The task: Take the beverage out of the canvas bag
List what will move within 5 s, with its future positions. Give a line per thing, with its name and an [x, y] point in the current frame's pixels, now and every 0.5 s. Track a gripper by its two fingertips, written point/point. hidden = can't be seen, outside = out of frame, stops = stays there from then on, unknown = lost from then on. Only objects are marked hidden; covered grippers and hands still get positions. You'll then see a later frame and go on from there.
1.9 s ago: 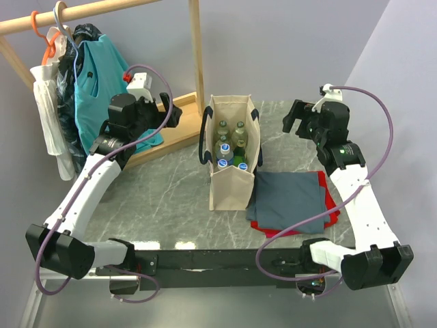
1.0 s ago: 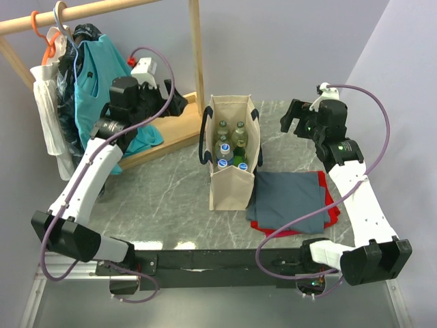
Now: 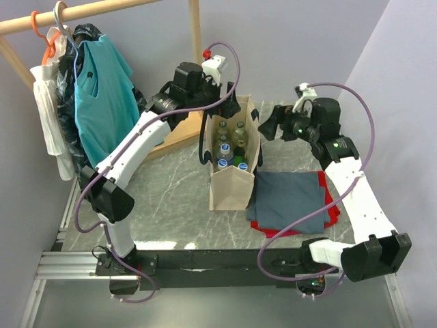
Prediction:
robot's left gripper: [220, 101]/[239, 109] [221, 105]/[241, 113] [224, 115]/[245, 123] [214, 117]/[235, 124] [213, 116]/[233, 121] [213, 129]/[233, 134] [212, 125]/[233, 130] [213, 120]/[234, 123] stops
robot's right gripper: [258, 128]/[279, 125] [255, 138]/[263, 137] [259, 141]/[261, 140] stops

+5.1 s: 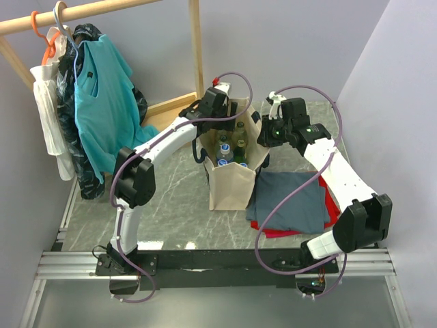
robot's left gripper: [214, 122]/[232, 125] [216, 123]/[230, 125] [218, 124]/[229, 125] [220, 126]/[228, 127] [221, 126]/[226, 127] [221, 126]/[226, 127] [220, 126]/[226, 127] [218, 123]/[224, 124] stops
robot's right gripper: [257, 141]/[260, 141] [258, 141]/[261, 140] [258, 141]/[261, 140] [258, 141]/[261, 140] [258, 141]/[261, 140] [258, 141]/[261, 140] [254, 142]/[264, 140] [251, 138]/[267, 135] [253, 133]/[270, 130] [255, 120]/[276, 118] [253, 116]/[276, 116]

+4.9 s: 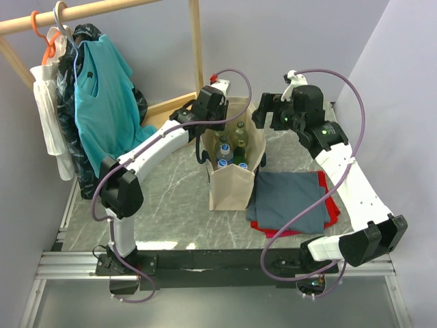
clear glass bottle: [220, 131] [221, 131] [221, 131] [221, 131] [232, 125] [232, 125] [232, 124] [227, 121] [223, 120] [218, 117] [210, 115]
robot's left gripper: [219, 121]/[225, 123] [219, 120]/[226, 121] [220, 120]/[226, 121] [220, 120]/[226, 121] [233, 115]/[239, 117] [231, 116]/[237, 118] [230, 113]/[237, 115] [226, 107]/[233, 110] [222, 108]/[229, 110] [215, 100]/[222, 103] [210, 97]/[217, 99]
robot's right gripper: [253, 117]/[277, 116] [253, 116]/[276, 116] [252, 116]/[275, 115] [251, 119]/[274, 118] [250, 119]/[273, 118] [248, 121]/[271, 119] [247, 121]/[269, 119] [246, 125]/[268, 122] stops

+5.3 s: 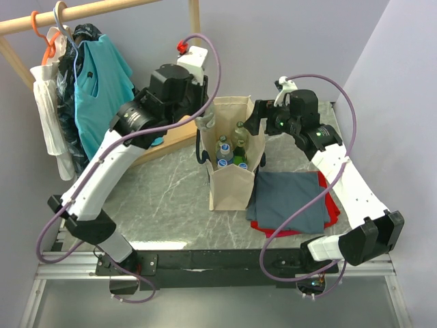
clear glass bottle: [204, 113] [195, 118] [189, 128] [183, 135] [179, 143] [176, 148] [175, 147] [176, 150] [178, 148] stops
robot's left gripper: [200, 95]/[207, 98] [189, 100]/[197, 102] [183, 110]/[191, 112] [177, 121]/[185, 122] [166, 131]/[173, 131] [168, 139]/[175, 139] [168, 136]/[174, 136] [170, 138]/[176, 138] [172, 136]/[178, 136] [173, 133]/[179, 133] [174, 132]/[180, 132]
robot's right gripper: [244, 124]/[266, 122] [243, 125]/[264, 122] [243, 124]/[264, 121] [243, 124]/[264, 121] [243, 124]/[264, 121] [243, 125]/[264, 122] [246, 126]/[268, 122] [250, 123]/[272, 120] stops

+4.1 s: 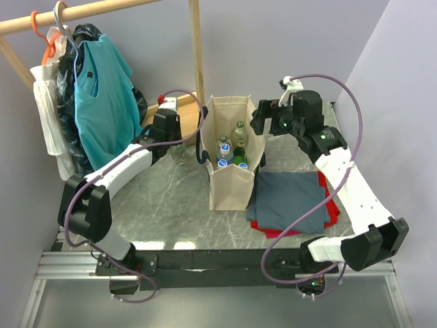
robot's left gripper: [172, 134]/[178, 134] [174, 132]/[180, 132] [174, 132]/[180, 132] [172, 130]/[182, 130] [171, 126]/[183, 126] [161, 121]/[184, 119] [155, 113]/[179, 110] [163, 108]/[187, 106] [162, 101]/[186, 97] [156, 100]/[180, 96] [155, 100]/[180, 97]
robot's right gripper: [251, 123]/[274, 120] [251, 123]/[274, 121] [251, 123]/[274, 120] [251, 123]/[274, 121] [251, 124]/[274, 121] [251, 124]/[274, 121] [260, 119]/[285, 117] [261, 119]/[285, 120] [265, 116]/[290, 120] [264, 117]/[288, 120] [266, 114]/[291, 117]

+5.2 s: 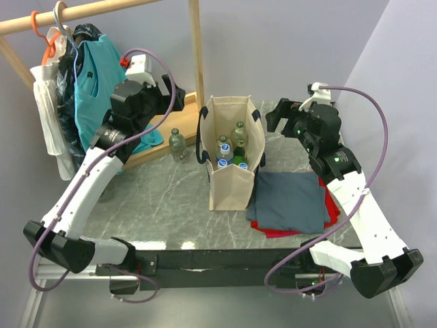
robot's left gripper: [159, 94]/[184, 92] [173, 98]/[196, 99] [189, 106]/[210, 108] [193, 105]/[214, 108] [194, 101]/[214, 104] [193, 101]/[214, 104] [194, 99]/[215, 102] [207, 86]/[228, 90] [227, 105]/[248, 112] [227, 115]/[248, 122] [228, 122]/[248, 129]

